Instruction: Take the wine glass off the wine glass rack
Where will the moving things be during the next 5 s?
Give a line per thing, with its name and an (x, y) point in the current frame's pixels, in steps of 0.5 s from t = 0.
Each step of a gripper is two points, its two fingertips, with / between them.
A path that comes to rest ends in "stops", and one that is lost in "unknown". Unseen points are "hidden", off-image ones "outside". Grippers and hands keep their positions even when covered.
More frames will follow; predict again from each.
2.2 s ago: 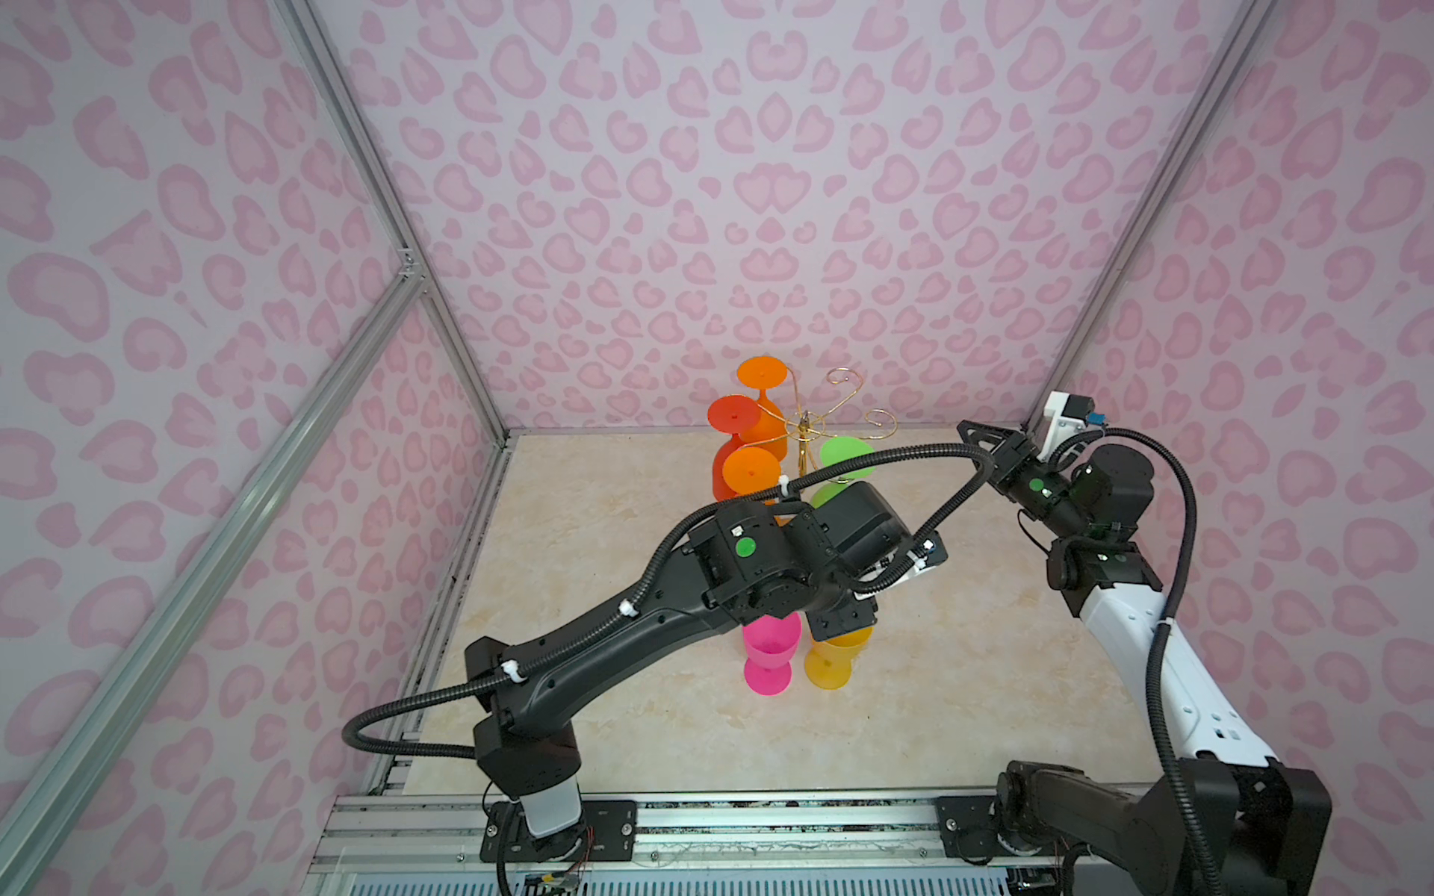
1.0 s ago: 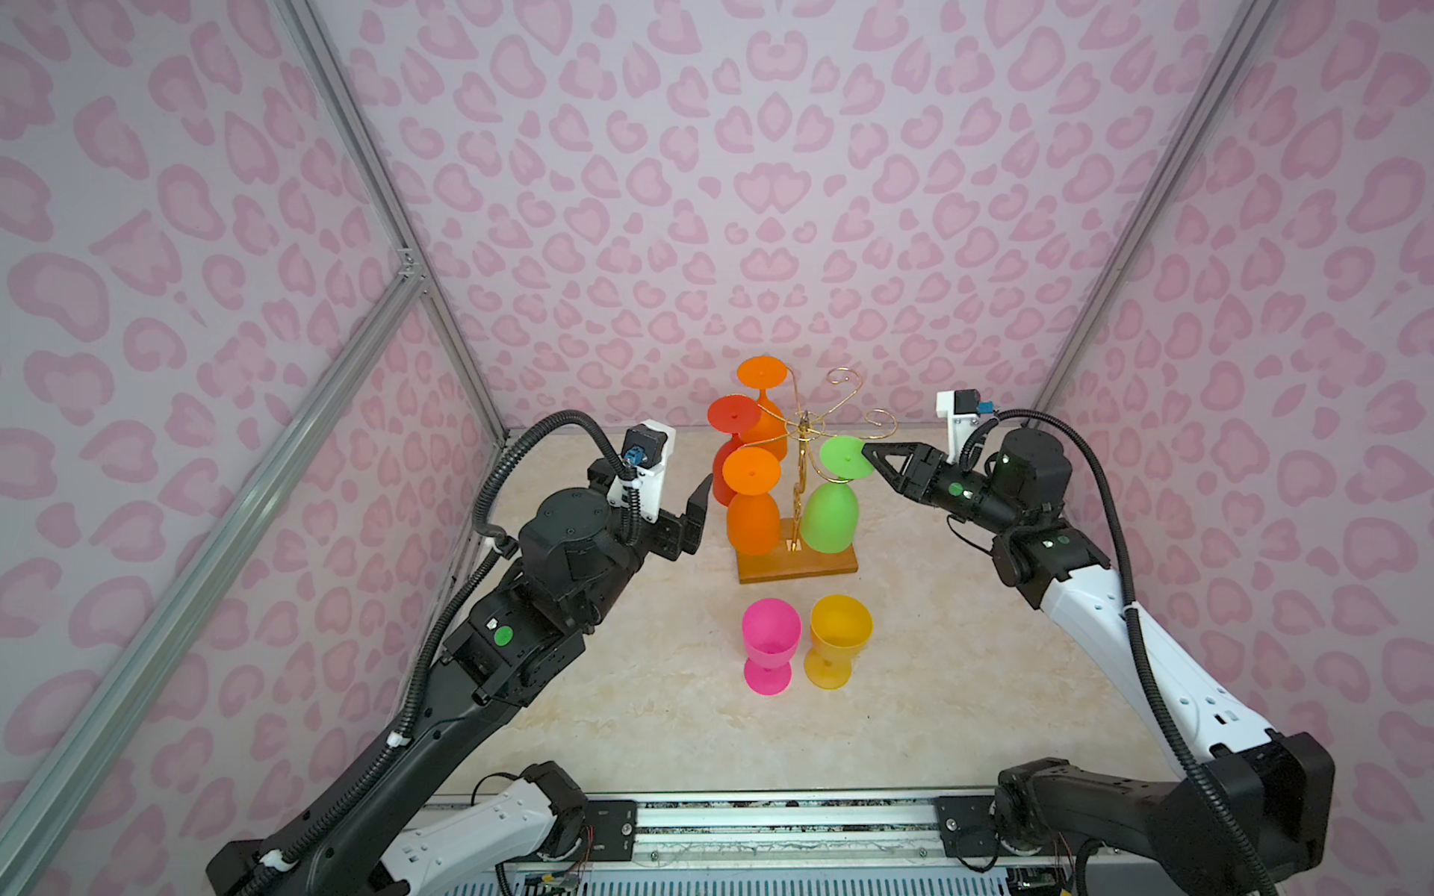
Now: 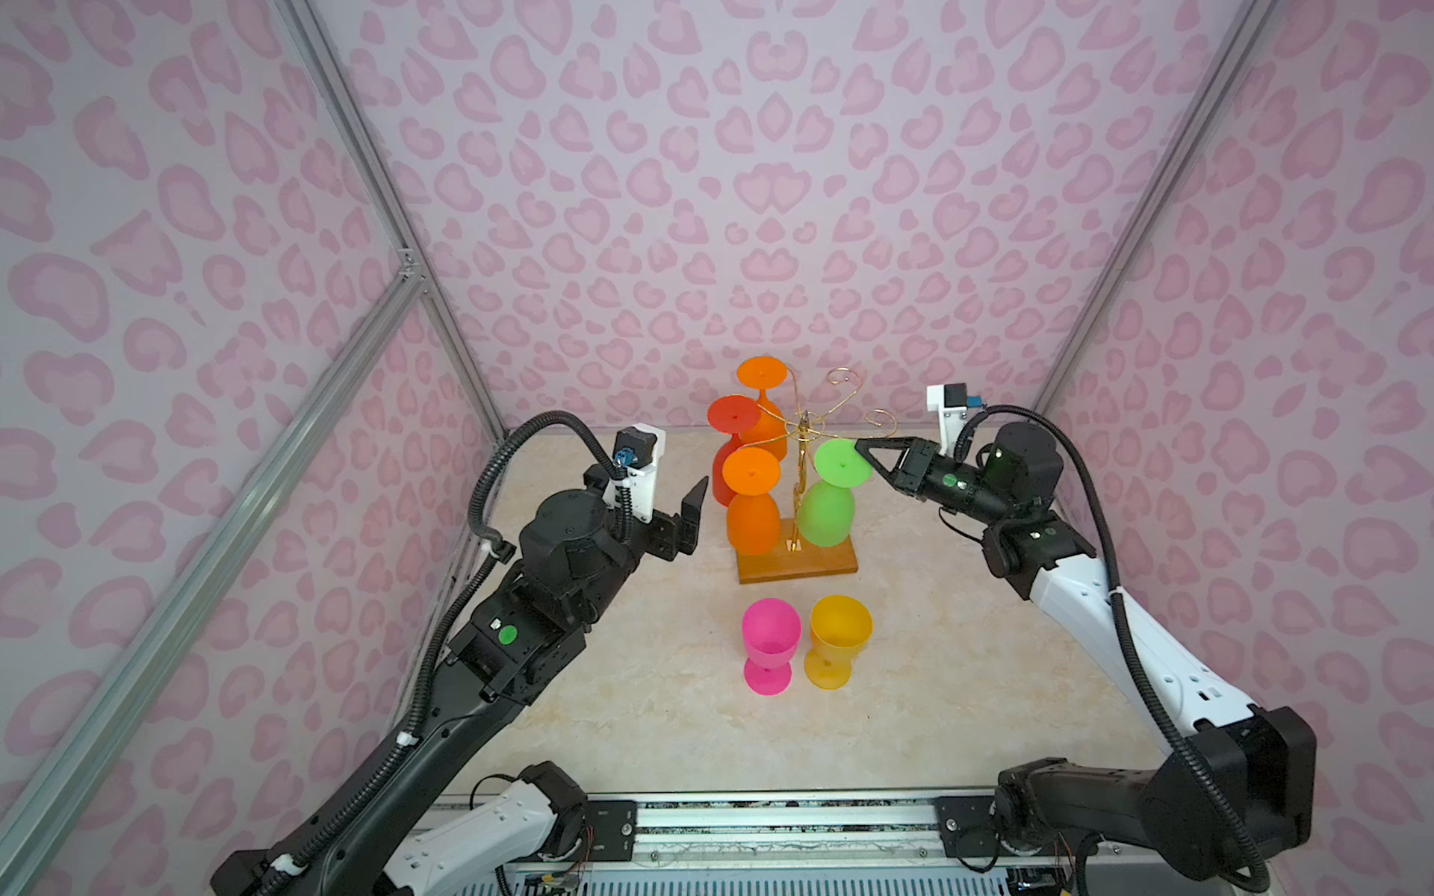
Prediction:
green wine glass: (829, 497) (832, 485) (841, 474) (841, 480) (838, 486) (836, 484) (832, 475) (844, 463) (865, 455) (907, 464) (964, 444)
robot's right gripper: (856, 444)/(858, 446) (854, 439)/(854, 439) (865, 429)/(865, 429) (863, 438)/(863, 439) (855, 444)/(855, 444) (845, 444)/(845, 444) (841, 433)/(841, 433) (853, 421)/(854, 421) (881, 413)/(881, 414) (927, 428)/(928, 429) (996, 410)/(996, 410)

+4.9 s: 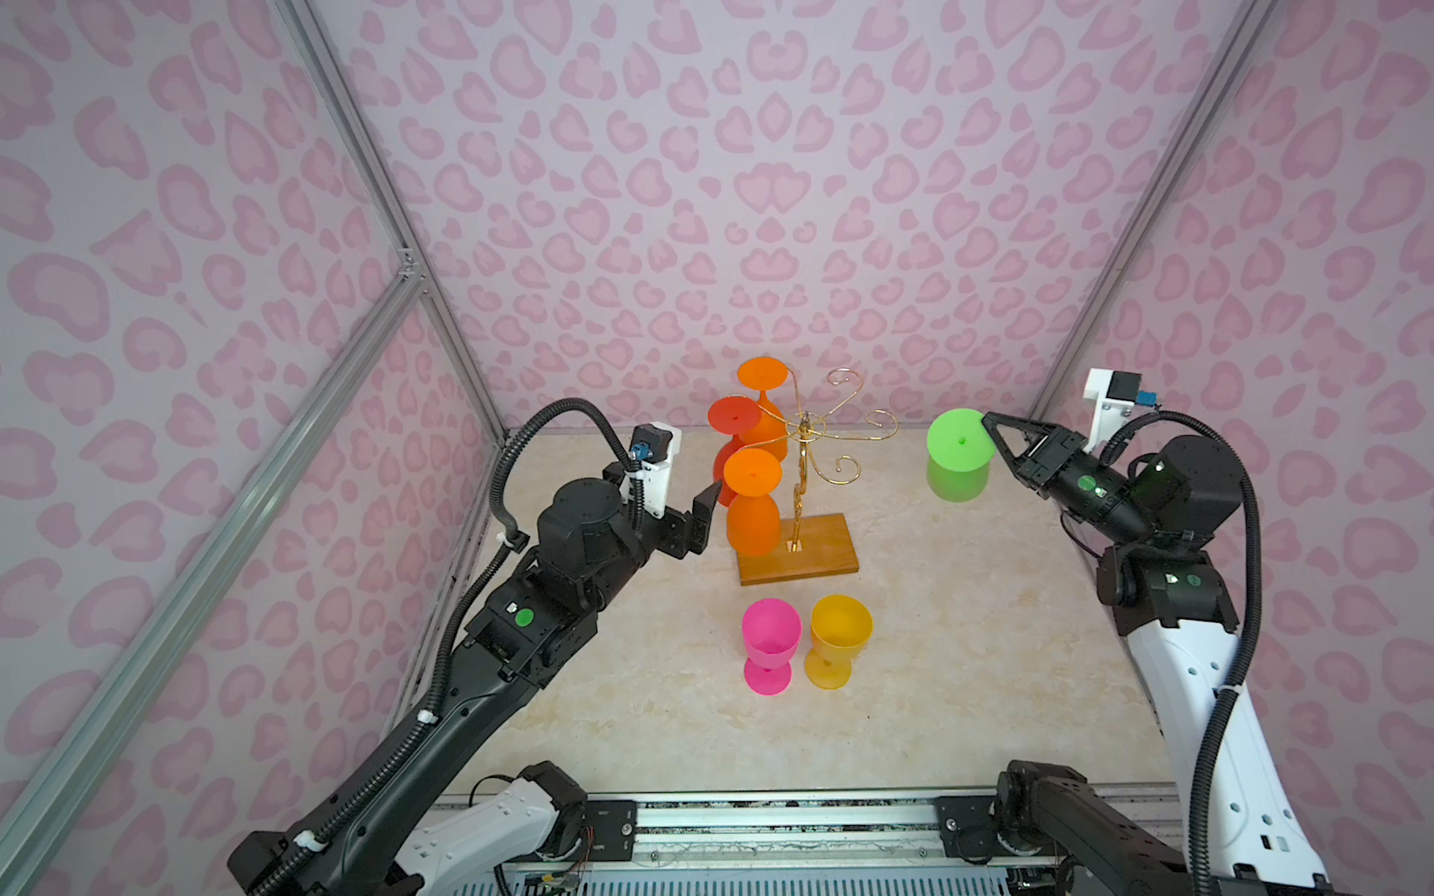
green wine glass: (959, 455) (986, 401) (892, 383) (826, 384) (801, 395) (797, 396) (783, 410) (767, 428) (747, 456) (707, 543) (671, 594)
robot's left gripper: (661, 459)/(718, 483) (684, 450)/(736, 475) (720, 425)/(751, 450) (749, 414)/(759, 438) (757, 405)/(759, 424) (755, 409)/(755, 417) (753, 421)/(752, 424) (743, 432)/(742, 434) (720, 480)/(720, 483) (688, 571)/(690, 572) (659, 612)/(661, 613)
robot's right gripper: (985, 417)/(985, 417) (1031, 372)/(1031, 372) (944, 353)/(944, 353) (890, 356)/(890, 356) (873, 366)/(872, 366) (888, 359)/(887, 359) (894, 354)/(884, 355) (941, 352)/(921, 353) (929, 380)/(924, 383) (924, 398)/(926, 403) (921, 398)/(925, 404)

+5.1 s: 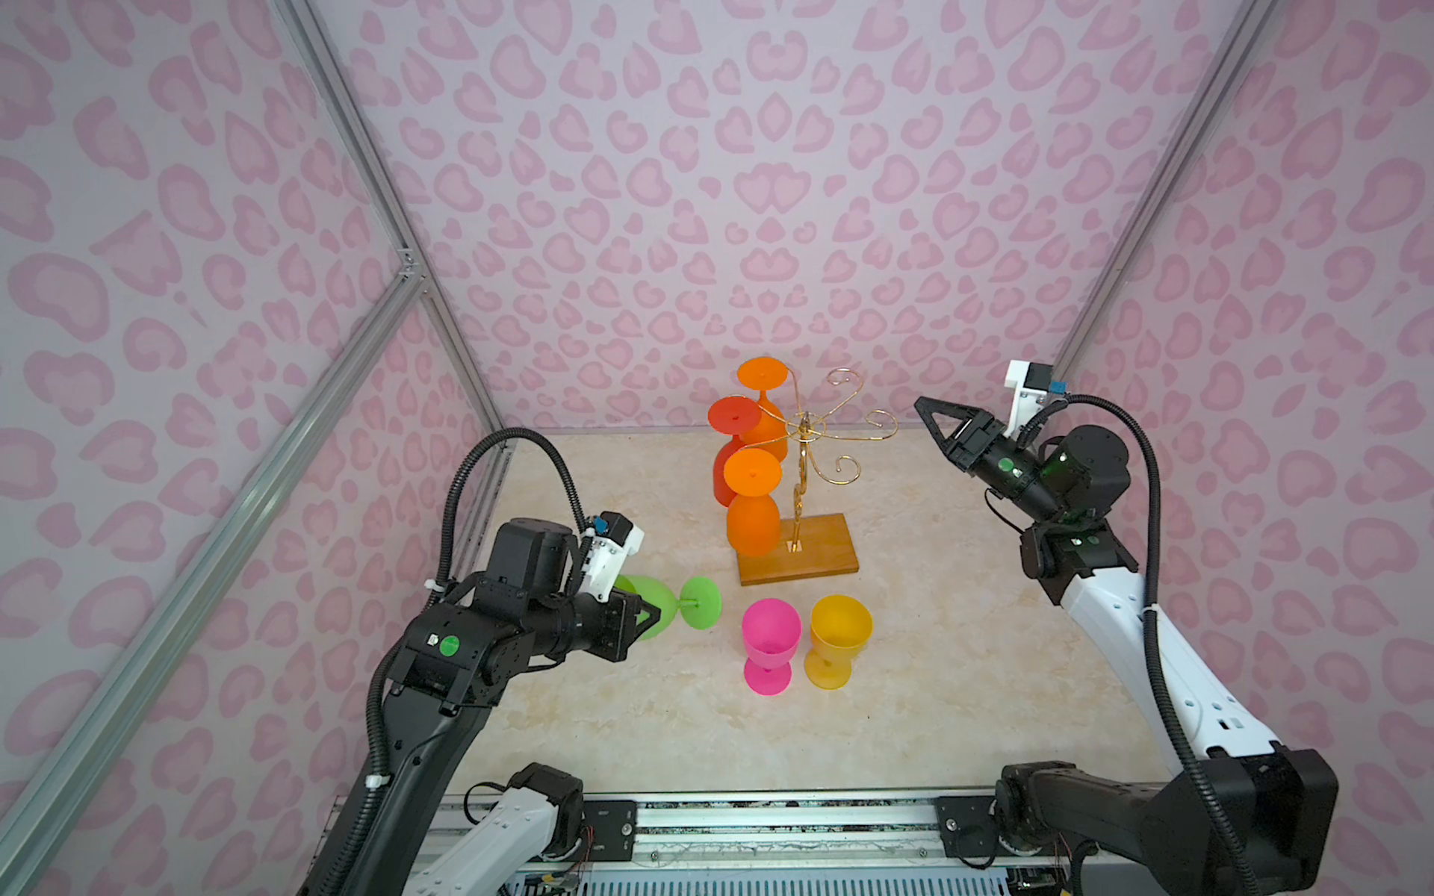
green wine glass: (661, 607) (665, 620) (675, 632) (687, 636) (697, 636) stops
robot's left gripper: (657, 613)/(659, 614) (671, 625)/(674, 626) (694, 634)/(696, 635) (705, 640)/(707, 641) (711, 636)/(716, 638) (714, 637)/(726, 643) (707, 641)/(722, 648) (694, 626)/(719, 635) (705, 566)/(734, 576) (701, 478)/(736, 479) (723, 454)/(753, 451)

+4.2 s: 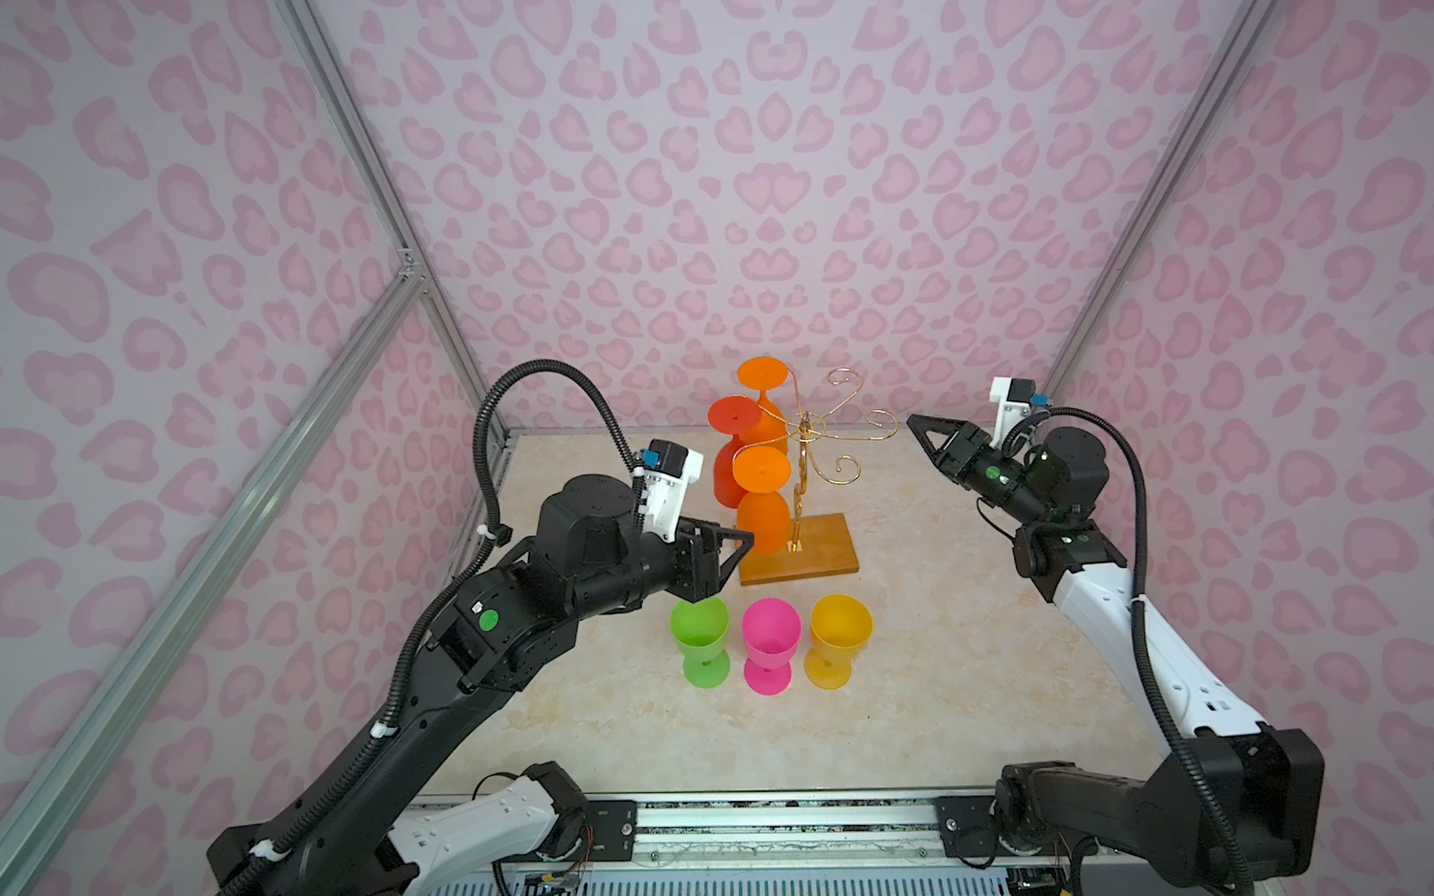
robot's left gripper: (720, 528)/(751, 538) (709, 463)/(742, 461) (726, 454)/(756, 451) (731, 456)/(762, 454) (736, 460)/(765, 457) (738, 461)/(765, 460) (746, 465)/(764, 463) (751, 467)/(763, 465) stops

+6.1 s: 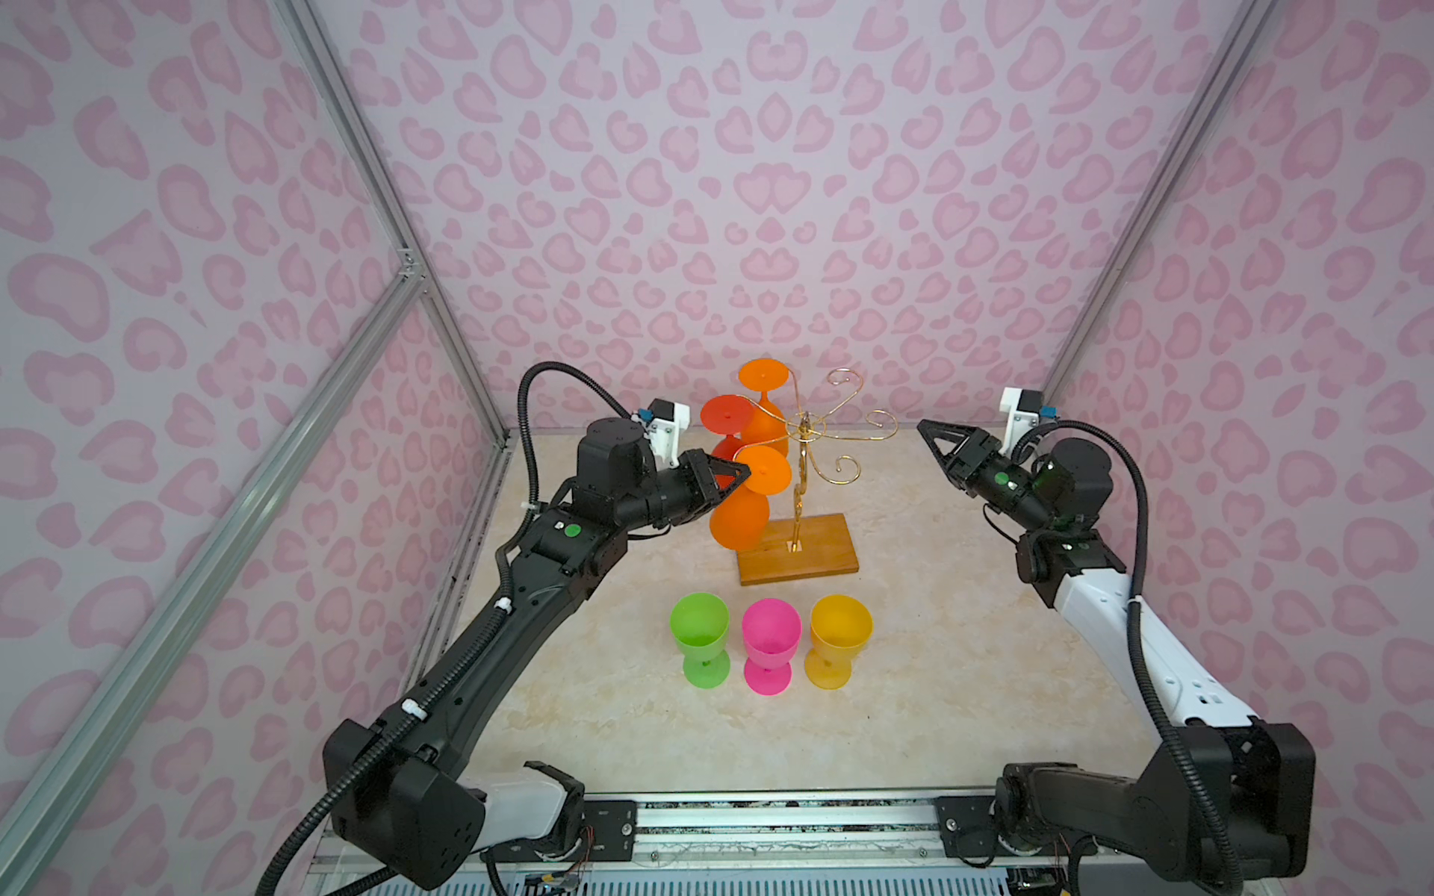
robot's left gripper: (744, 473)/(749, 470) (741, 472)/(745, 469) (739, 471)/(740, 469) (738, 474)/(739, 472) (734, 471)/(735, 469) (726, 467)/(727, 466) (716, 462)/(716, 460) (721, 452)/(722, 450) (731, 444)/(732, 443) (751, 451)/(752, 449) (757, 466)/(759, 464)

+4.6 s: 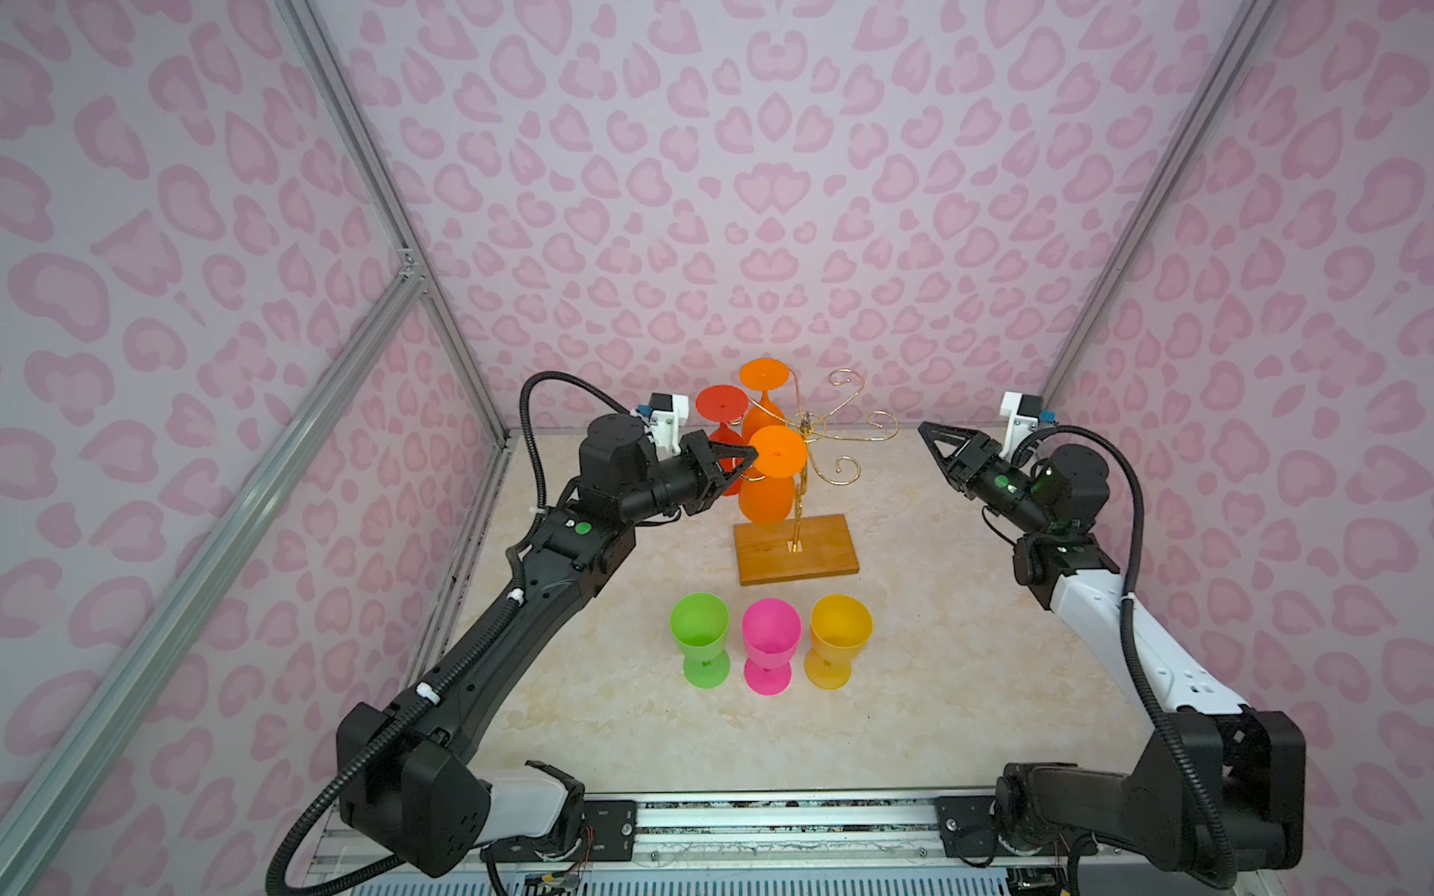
orange wine glass: (768, 475) (775, 492) (782, 508) (793, 488) (809, 423) (820, 396) (829, 396) (840, 391) (865, 383) (894, 375) (959, 379)
robot's left gripper: (754, 453)/(755, 452) (758, 471)/(759, 469) (752, 493)/(753, 492) (748, 478)/(748, 477) (762, 417)/(762, 416) (767, 393)/(766, 392) (772, 389)/(771, 388) (771, 371)/(769, 370) (773, 373)/(763, 365) (776, 386)/(753, 373) (769, 399)/(755, 395)
robot's right gripper: (922, 426)/(926, 434) (923, 425)/(926, 434) (926, 420)/(929, 428) (922, 414)/(925, 420) (906, 408)/(897, 409) (891, 413)/(880, 412) (888, 412)/(874, 409) (889, 411)/(882, 409) (891, 410)/(890, 410) (921, 389)/(920, 389) (974, 389)/(974, 389)

